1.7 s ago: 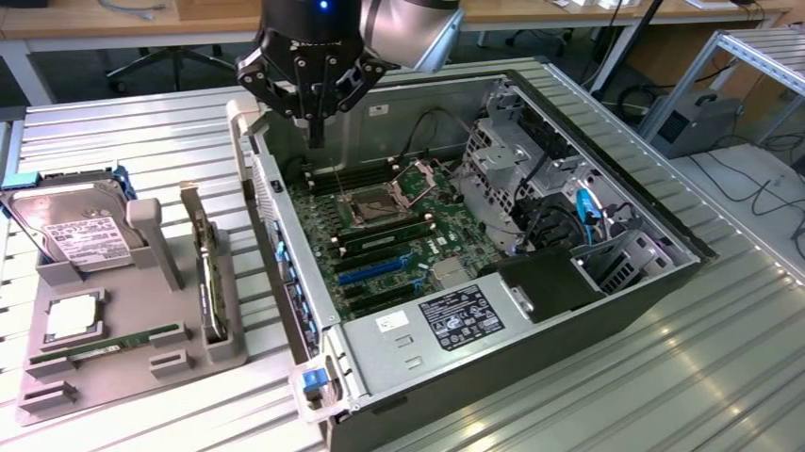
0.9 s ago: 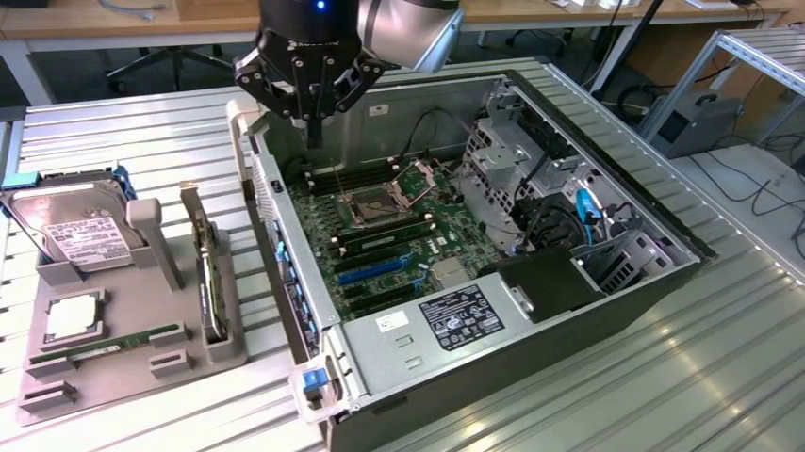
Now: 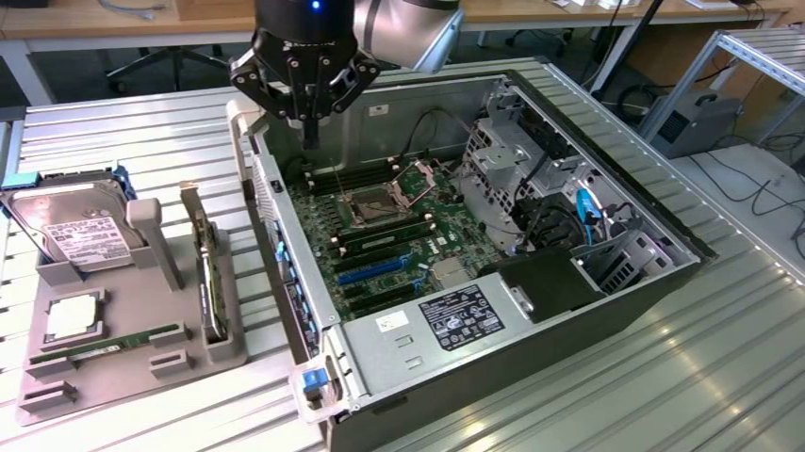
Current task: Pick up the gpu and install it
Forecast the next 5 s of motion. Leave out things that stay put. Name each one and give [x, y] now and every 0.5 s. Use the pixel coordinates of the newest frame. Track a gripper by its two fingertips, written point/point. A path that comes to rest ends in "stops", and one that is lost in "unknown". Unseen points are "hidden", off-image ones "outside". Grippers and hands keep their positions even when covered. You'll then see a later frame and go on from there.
gripper: [310, 143]/[310, 143] [309, 143]/[308, 143] [307, 143]/[307, 143] [306, 143]/[305, 143] [305, 144]/[304, 144] [303, 144]/[302, 144] [301, 144]/[301, 144] [300, 144]/[299, 144] stops

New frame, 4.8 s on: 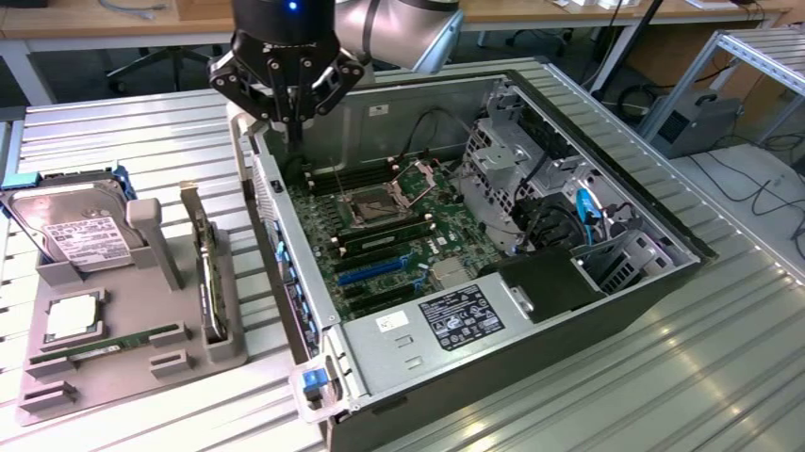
gripper: [296, 145]/[295, 145] [293, 146]/[293, 146] [292, 146]/[292, 146] [290, 146]/[290, 146] [288, 146]/[288, 146] [287, 147]/[286, 147] [285, 147]/[284, 147] [283, 147]/[283, 147] stops

